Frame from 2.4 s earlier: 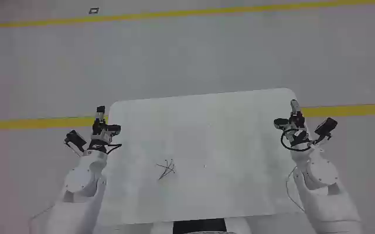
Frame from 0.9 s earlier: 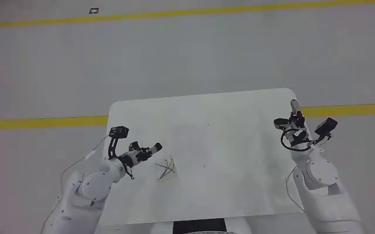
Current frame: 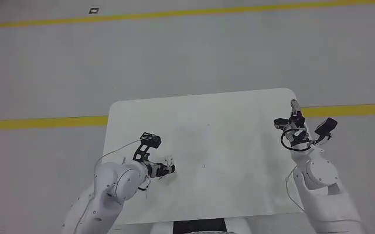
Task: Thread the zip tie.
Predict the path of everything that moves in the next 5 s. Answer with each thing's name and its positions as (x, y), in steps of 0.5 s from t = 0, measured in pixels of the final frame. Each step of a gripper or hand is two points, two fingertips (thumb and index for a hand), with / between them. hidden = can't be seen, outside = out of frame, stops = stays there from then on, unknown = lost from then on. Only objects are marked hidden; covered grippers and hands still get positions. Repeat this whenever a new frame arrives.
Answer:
robot's left gripper: (144, 158)/(175, 169) (142, 158)/(173, 167) (141, 160)/(173, 169) (144, 161)/(175, 169) (146, 159)/(176, 168) (145, 159)/(176, 166) (145, 157)/(176, 166) (148, 157)/(178, 166) (157, 160)/(168, 163) (160, 162)/(170, 165) (163, 163)/(170, 165)

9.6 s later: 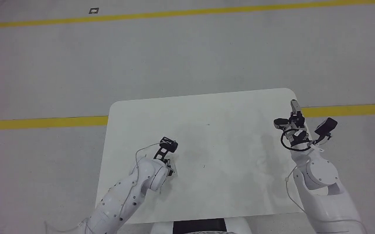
robot's left gripper: (163, 164)/(168, 167) (163, 163)/(168, 165) (163, 164)/(167, 166) (164, 164)/(165, 164) (163, 165)/(163, 165) (163, 165)/(164, 165) (164, 163)/(164, 164) (163, 162)/(164, 162) stops

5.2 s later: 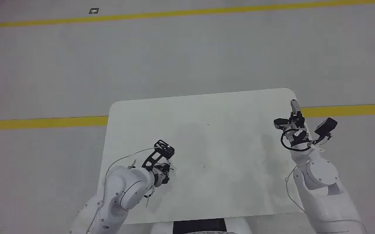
black zip tie: hidden hidden hidden hidden hidden (160, 173) (161, 173) (160, 174) (157, 172) (153, 166) (148, 161)
robot's left gripper: (167, 170)/(167, 170) (166, 170)/(166, 171) (166, 170)/(166, 171) (166, 170)/(166, 171) (161, 171)/(161, 171) (160, 171)/(160, 171) (164, 170)/(164, 170) (163, 170)/(163, 170) (161, 170)/(161, 170) (157, 162)/(157, 162) (151, 156)/(151, 156)

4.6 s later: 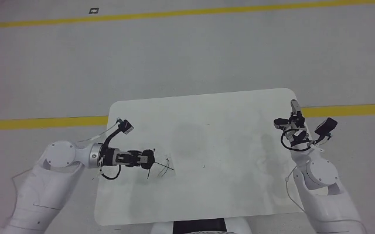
black zip tie: (151, 164) (148, 160) (148, 160) (148, 160) (148, 160) (149, 160) (153, 162) (154, 160) (155, 159) (157, 159) (160, 159)
robot's left gripper: (155, 160)/(155, 160) (151, 156)/(151, 156) (151, 156)/(151, 156) (151, 156)/(151, 156) (151, 156)/(151, 156) (151, 156)/(151, 156) (157, 160)/(157, 160) (158, 157)/(158, 157) (158, 156)/(158, 156) (162, 156)/(162, 156) (164, 155)/(164, 155)
robot's right gripper: (295, 99)/(278, 119) (295, 99)/(278, 119) (266, 97)/(257, 117) (229, 97)/(229, 116) (205, 101)/(210, 117) (182, 107)/(191, 120) (182, 107)/(191, 120) (179, 111)/(186, 124) (172, 119)/(178, 130) (172, 127)/(172, 140) (171, 129)/(171, 143)

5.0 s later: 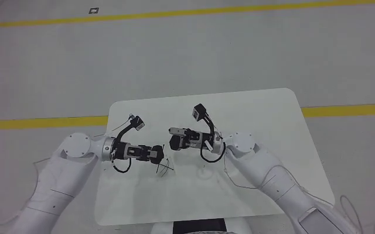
black zip tie: (160, 159) (160, 159) (160, 159) (160, 159) (160, 159) (160, 159) (160, 159) (162, 155) (167, 142) (169, 138) (172, 134)
robot's left gripper: (164, 155)/(164, 155) (164, 155)/(164, 155) (164, 155)/(164, 155) (164, 155)/(164, 155) (164, 155)/(164, 155) (164, 155)/(164, 155) (164, 155)/(164, 155) (162, 155)/(162, 155) (159, 155)/(159, 154) (159, 153)/(160, 150) (159, 147)/(158, 140)
robot's right gripper: (171, 129)/(171, 143) (168, 133)/(170, 143) (163, 137)/(165, 142) (161, 142)/(163, 144) (162, 145)/(162, 146) (162, 146)/(162, 146) (162, 146)/(162, 147) (163, 145)/(163, 145) (170, 131)/(170, 132) (172, 129)/(172, 129) (177, 124)/(177, 124)

